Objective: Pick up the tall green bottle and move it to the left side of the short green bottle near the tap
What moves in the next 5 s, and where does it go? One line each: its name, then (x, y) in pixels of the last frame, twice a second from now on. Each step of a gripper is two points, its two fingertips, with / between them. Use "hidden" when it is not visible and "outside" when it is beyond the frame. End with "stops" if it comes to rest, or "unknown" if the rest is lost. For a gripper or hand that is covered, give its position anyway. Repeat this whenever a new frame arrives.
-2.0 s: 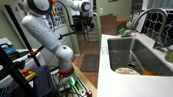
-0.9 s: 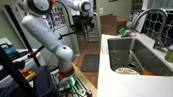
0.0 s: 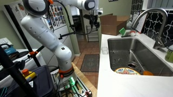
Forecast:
gripper: (97, 31)/(92, 28) (113, 27)/(108, 24) (114, 27)/(110, 23) (138, 31)/(134, 26) (148, 31)/(143, 26) (152, 31)/(147, 26) (169, 35)/(157, 31) outside/(162, 33) outside/(168, 35) outside outside

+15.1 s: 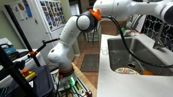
green soap bottle: hidden hidden hidden hidden hidden (169, 39) (169, 45) (169, 49) stops
gripper: outside outside outside outside outside outside/(171, 27) outside/(171, 35) outside/(172, 38) outside/(172, 40) outside outside

